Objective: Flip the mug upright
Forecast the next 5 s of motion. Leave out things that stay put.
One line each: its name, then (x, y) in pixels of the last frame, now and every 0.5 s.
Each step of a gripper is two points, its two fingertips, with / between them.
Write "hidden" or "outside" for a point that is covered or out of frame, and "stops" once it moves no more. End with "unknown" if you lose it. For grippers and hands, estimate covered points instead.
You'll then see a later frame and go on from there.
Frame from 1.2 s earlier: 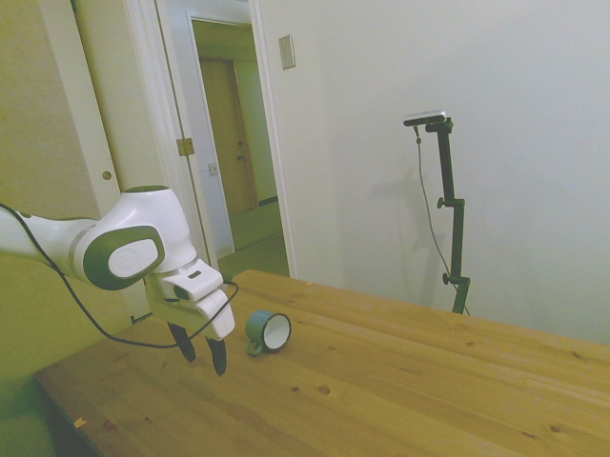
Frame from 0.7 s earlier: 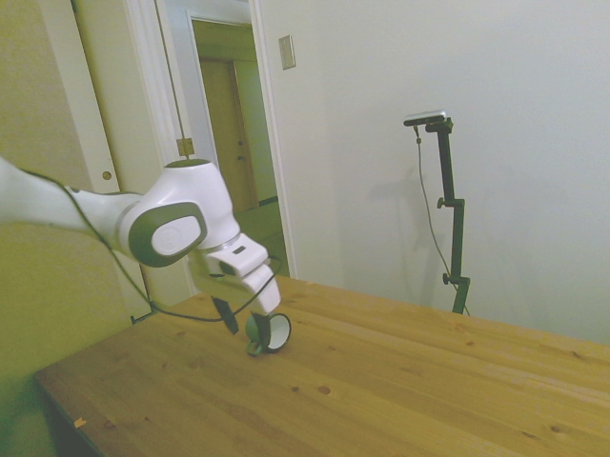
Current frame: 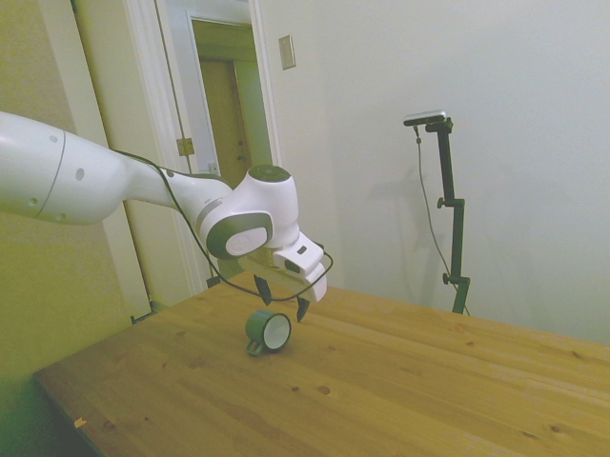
green enamel mug: (268, 332) (268, 332) (267, 332) (265, 331) (264, 331) (263, 330) (261, 327) (265, 325) (272, 333) (272, 346) (274, 352)
gripper: (298, 319)/(270, 303) (287, 326)/(261, 307) (273, 325)/(249, 304) (259, 325)/(236, 303) (258, 331)/(236, 308) (255, 328)/(242, 315) (251, 323)/(246, 318) (253, 318)/(253, 318) (257, 319)/(257, 319) (258, 342)/(258, 342) (261, 344)/(261, 344)

